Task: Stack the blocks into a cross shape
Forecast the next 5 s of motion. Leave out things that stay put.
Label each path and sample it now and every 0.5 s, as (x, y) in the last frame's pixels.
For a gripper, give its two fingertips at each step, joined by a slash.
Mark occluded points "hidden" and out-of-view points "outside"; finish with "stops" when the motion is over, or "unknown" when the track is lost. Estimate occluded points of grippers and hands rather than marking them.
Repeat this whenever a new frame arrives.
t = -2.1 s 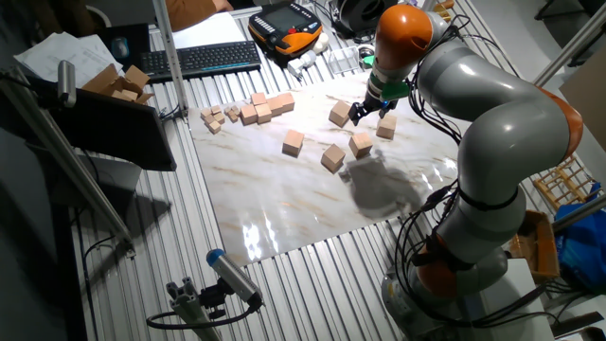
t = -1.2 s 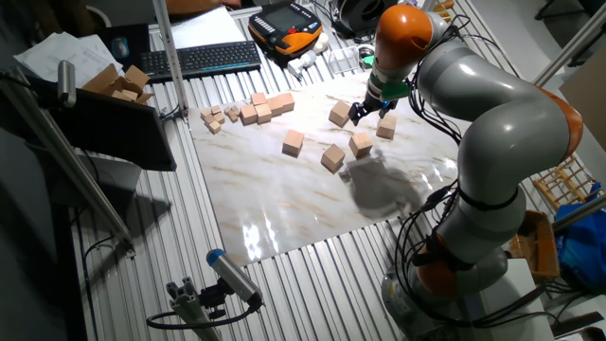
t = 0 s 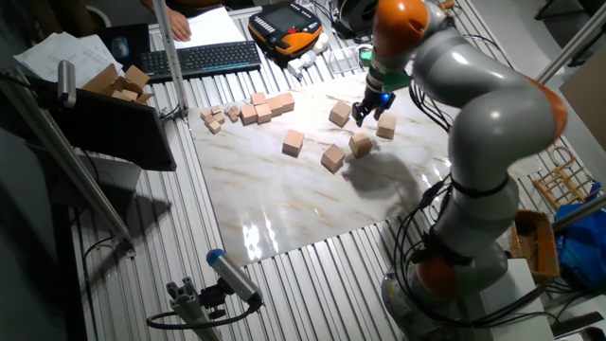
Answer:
gripper: (358, 125)/(374, 119) (363, 125)/(370, 122) (366, 124)/(366, 124) (366, 124)/(366, 124) (366, 124)/(366, 124) (366, 124)/(366, 124) (366, 124)/(366, 124) (366, 124)/(366, 124) (359, 126)/(359, 126) (344, 136)/(344, 136) (328, 142)/(328, 142)

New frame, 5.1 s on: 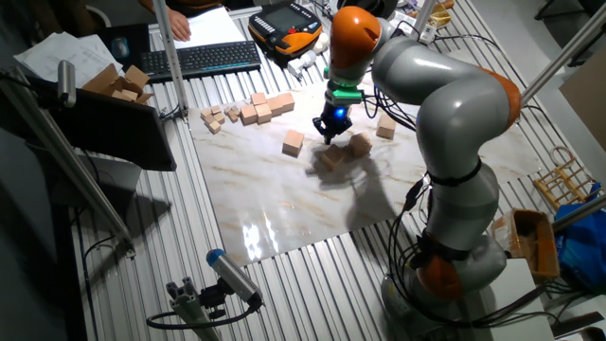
wooden cube: (332, 157) (332, 157) (332, 157) (332, 157) (333, 157) (333, 157) (336, 156) (342, 153) (348, 151) (353, 149) (356, 147)
gripper: (327, 142)/(327, 142) (323, 147)/(323, 147) (319, 153)/(319, 153) (320, 157)/(320, 157) (323, 158)/(323, 158) (324, 160)/(324, 160) (328, 158)/(328, 158) (335, 155)/(335, 155) (339, 155)/(339, 155) (345, 152)/(345, 152) (348, 150)/(348, 150)

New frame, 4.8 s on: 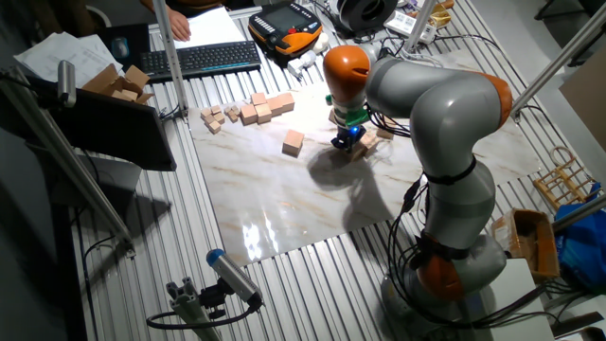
gripper: (347, 152)/(347, 152) (348, 150)/(348, 150) (346, 152)/(346, 152) (348, 151)/(348, 151) (352, 148)/(352, 148) (355, 145)/(355, 145) (353, 139)/(353, 139) (364, 125)/(364, 125) (361, 124)/(361, 124) stops

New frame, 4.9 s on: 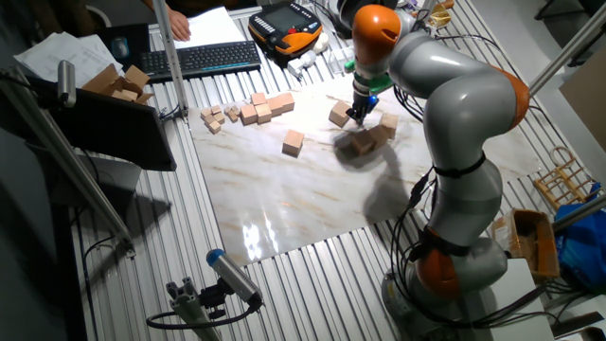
gripper: (358, 124)/(358, 124) (358, 124)/(358, 124) (361, 127)/(361, 127) (367, 135)/(367, 135) (366, 139)/(366, 139) (367, 143)/(367, 143) (368, 145)/(368, 145) (368, 147)/(368, 147) (368, 149)/(368, 149) (367, 148)/(367, 148) (364, 143)/(364, 143)

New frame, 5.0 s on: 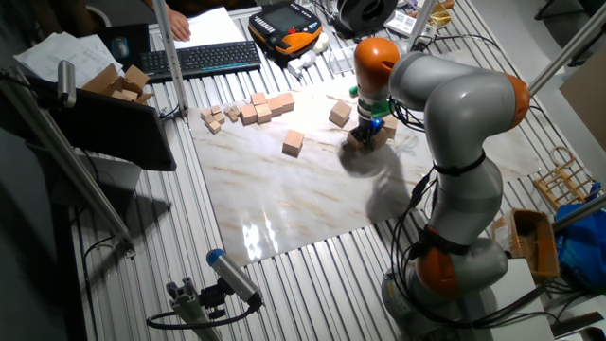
gripper: (364, 143)/(364, 143) (361, 140)/(361, 140) (365, 144)/(365, 144) (375, 146)/(375, 146) (380, 147)/(380, 147) (379, 140)/(379, 140) (372, 139)/(372, 139) (375, 137)/(375, 137) (385, 131)/(385, 131) (394, 130)/(394, 130) (398, 128)/(398, 128)

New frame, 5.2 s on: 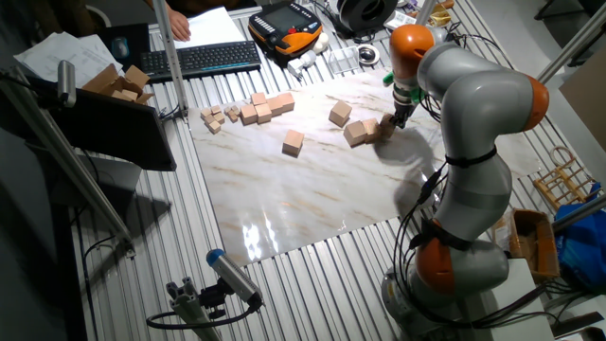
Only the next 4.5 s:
gripper: (399, 127)/(399, 127) (395, 131)/(395, 131) (391, 132)/(391, 132) (388, 135)/(388, 135) (389, 135)/(389, 135) (391, 132)/(391, 132) (390, 132)/(390, 132) (387, 131)/(387, 131) (390, 129)/(390, 129) (399, 120)/(399, 120)

